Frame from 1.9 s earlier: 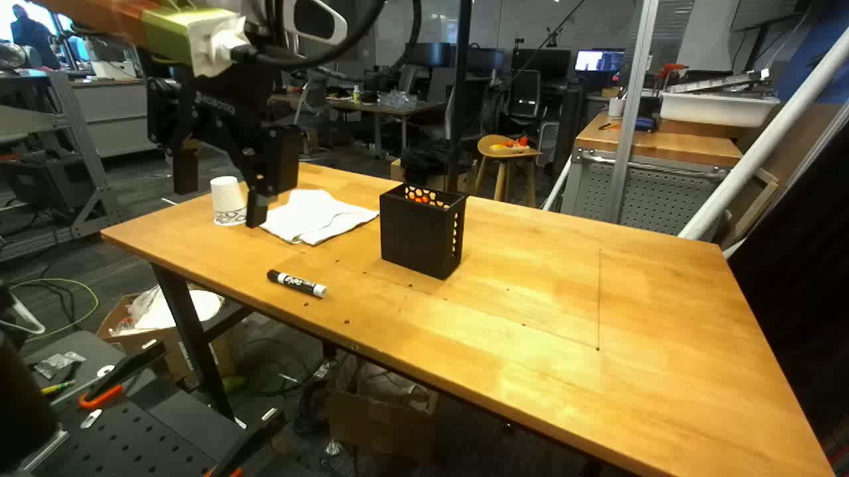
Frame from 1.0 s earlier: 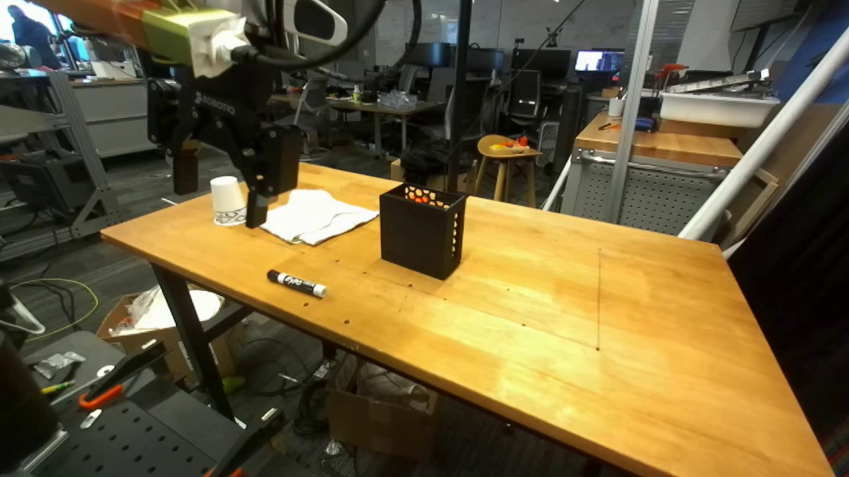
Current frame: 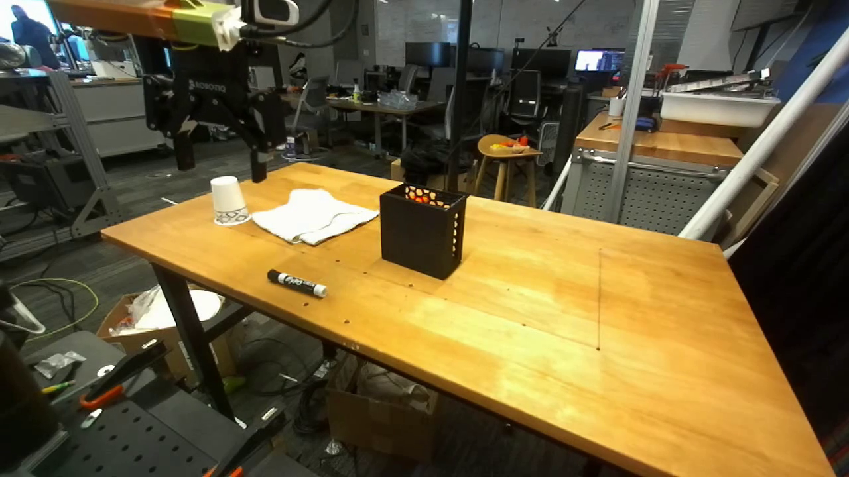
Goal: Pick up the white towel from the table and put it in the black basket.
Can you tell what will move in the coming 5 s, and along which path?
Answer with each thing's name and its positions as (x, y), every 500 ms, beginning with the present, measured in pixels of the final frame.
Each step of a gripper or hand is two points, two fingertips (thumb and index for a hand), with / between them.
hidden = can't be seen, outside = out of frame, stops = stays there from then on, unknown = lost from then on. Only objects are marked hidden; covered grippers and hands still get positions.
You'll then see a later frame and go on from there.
white towel: (314, 216) (314, 216) (314, 216) (314, 216) (313, 219) (312, 222) (314, 218) (324, 195) (334, 173) (360, 174) (389, 180)
gripper: (259, 181)/(191, 171) (270, 143)/(211, 146) (297, 132)/(247, 140) (306, 147)/(264, 158) (323, 184)/(288, 197) (338, 220)/(304, 231) (317, 228)/(301, 232) (294, 207)/(286, 208) (323, 162)/(315, 163) (384, 131)/(375, 132) (405, 141)/(397, 142)

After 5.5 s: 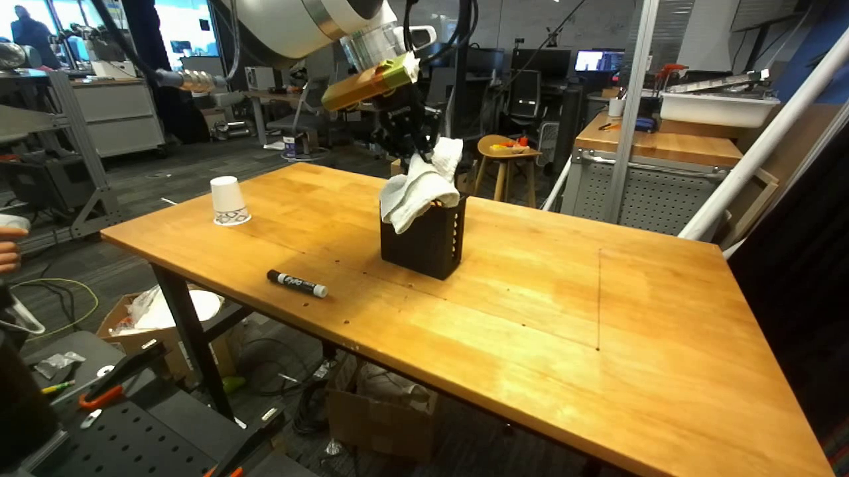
white towel: (419, 186) (418, 191) (416, 197) stops
human hand: (3, 223)/(28, 232) (2, 237)/(24, 247) (1, 252)/(20, 262) (0, 253)/(17, 264) outside outside outside (4, 164)/(38, 169) (2, 175)/(34, 178) (1, 182)/(30, 185) (3, 194)/(34, 195)
gripper: (432, 173)/(424, 175) (439, 217)/(431, 218) (427, 228)/(419, 228) (416, 234)/(409, 234) (417, 229)/(403, 228) (416, 188)/(400, 188) (416, 152)/(411, 153) (413, 146)/(403, 148) (420, 158)/(384, 164) (439, 159)/(393, 170) (441, 167)/(397, 179)

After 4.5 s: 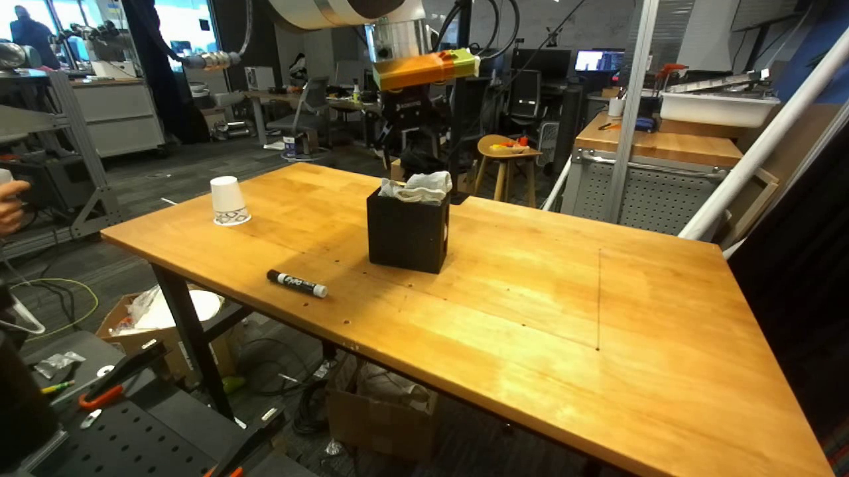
white towel: (414, 201) (414, 201) (414, 201) (414, 202) (411, 210) (406, 222) (402, 228) (401, 229) (399, 227) (399, 232) (399, 238)
human hand: (1, 182)/(29, 184) (3, 194)/(34, 195) (2, 197)/(30, 200) outside outside outside outside (1, 228)/(31, 236) (2, 228)/(33, 235) (1, 245)/(30, 254) outside
gripper: (438, 159)/(392, 170) (441, 166)/(397, 179) (436, 178)/(405, 188) (426, 189)/(420, 191) (416, 202)/(414, 203) (403, 218)/(400, 218) (398, 222)/(396, 223) (394, 223)/(392, 222) (397, 217)/(395, 217) (397, 226)/(395, 226) (395, 240)/(393, 240)

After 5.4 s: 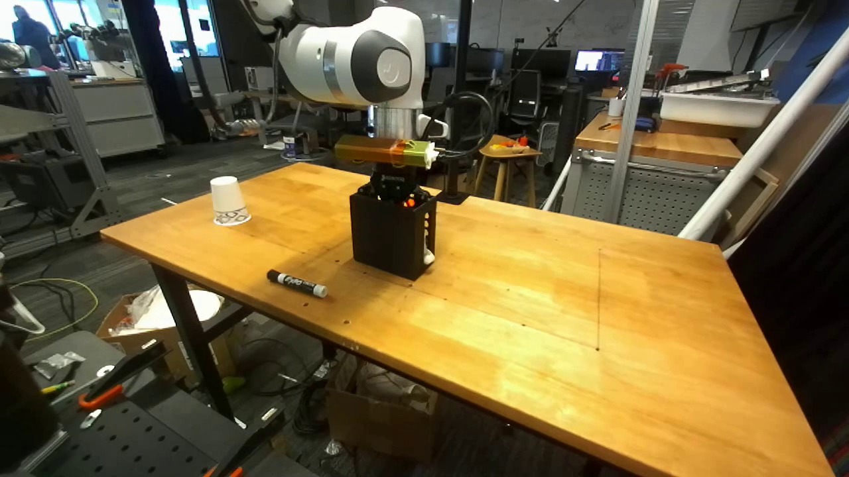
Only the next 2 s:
gripper: (395, 240)/(394, 240) (407, 229)/(404, 229) (451, 180)/(418, 181) (455, 150)/(398, 152) (454, 159)/(397, 160)

